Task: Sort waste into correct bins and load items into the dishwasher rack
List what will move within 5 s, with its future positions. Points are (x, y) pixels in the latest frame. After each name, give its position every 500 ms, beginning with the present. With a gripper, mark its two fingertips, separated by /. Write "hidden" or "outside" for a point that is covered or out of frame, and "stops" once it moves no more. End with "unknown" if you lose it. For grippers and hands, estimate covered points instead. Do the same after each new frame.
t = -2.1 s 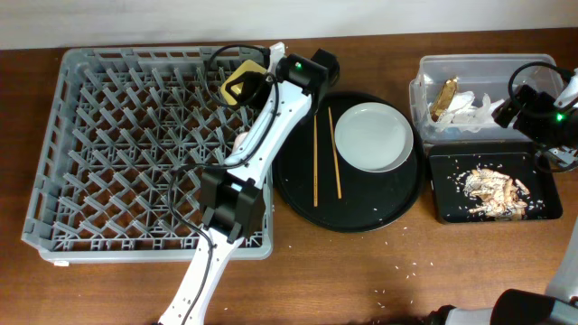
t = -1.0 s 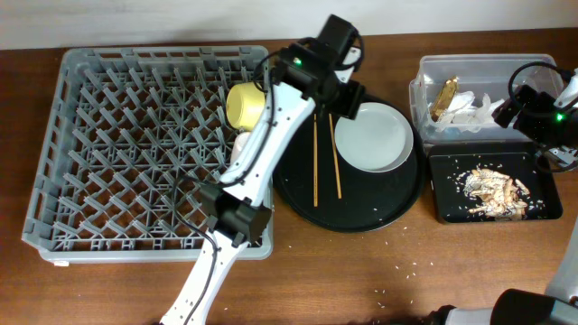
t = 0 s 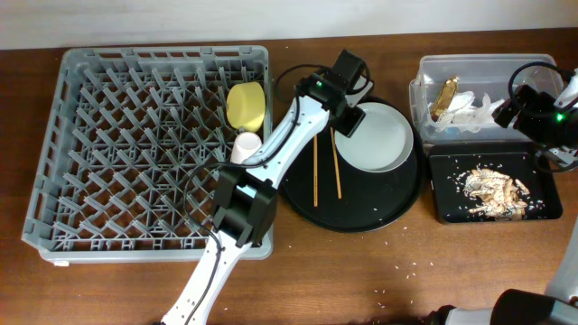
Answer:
pale grey plate: (374, 137) (374, 145) (359, 134) (299, 90) (199, 66) (200, 73) (201, 79) hidden (201, 82) stops
robot's left gripper: (338, 113)/(356, 125) (345, 129)/(347, 131) (344, 109)/(344, 109) (233, 53)/(233, 53) (150, 44)/(150, 44) (161, 55)/(161, 55) (173, 59)/(203, 71) (254, 56)/(284, 66) (307, 126)/(331, 135) (305, 154)/(325, 161) (311, 166)/(316, 168)

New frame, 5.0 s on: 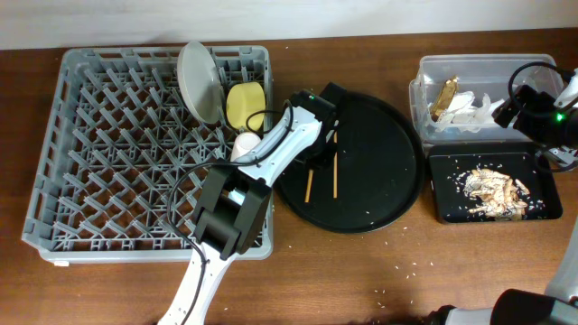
wooden chopstick: (312, 157) (315, 152) (275, 102) (242, 128) (210, 154) (213, 160) (216, 165) (217, 166) (217, 166) (217, 166) hidden
wooden chopstick: (335, 152) (335, 152) (335, 152) (335, 152) (335, 152) (335, 152) (335, 152) (335, 152) (333, 148) (316, 126) (263, 107)
robot's left gripper: (311, 166)/(316, 168) (313, 161)/(313, 161) (281, 107)/(281, 107) (223, 136)/(223, 136) (205, 160)/(215, 161) (222, 119)/(241, 119) (321, 131)/(338, 135) (329, 159)/(344, 163) (335, 165)/(335, 165) (317, 132)/(317, 132) (268, 95)/(268, 95)

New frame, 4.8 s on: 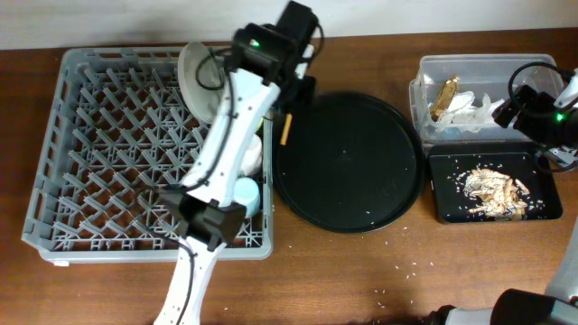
wooden chopstick: (293, 98) (219, 120) (208, 142) (215, 149) stops
robot's left gripper: (296, 108)/(296, 108) (219, 125)/(219, 125) (204, 156)/(204, 156) (197, 159)/(213, 159) (186, 109)/(235, 105) stops
robot's right gripper: (494, 114)/(536, 143) (494, 114)/(536, 143) (494, 114)/(536, 143) (494, 114)/(536, 143) (494, 114)/(536, 143) (494, 114)/(536, 143) (429, 117)/(482, 125) (421, 153)/(473, 153) (415, 183)/(464, 180) (414, 186)/(463, 182) (403, 197)/(448, 194)

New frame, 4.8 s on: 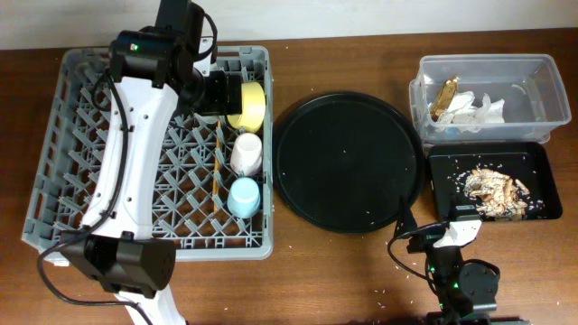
robot's left gripper: (189, 109)/(237, 106) (189, 109)/(237, 106) (188, 109)/(236, 106) (143, 69)/(203, 73) (121, 170)/(177, 167) (134, 197)/(189, 199) (143, 206)/(194, 209) stops

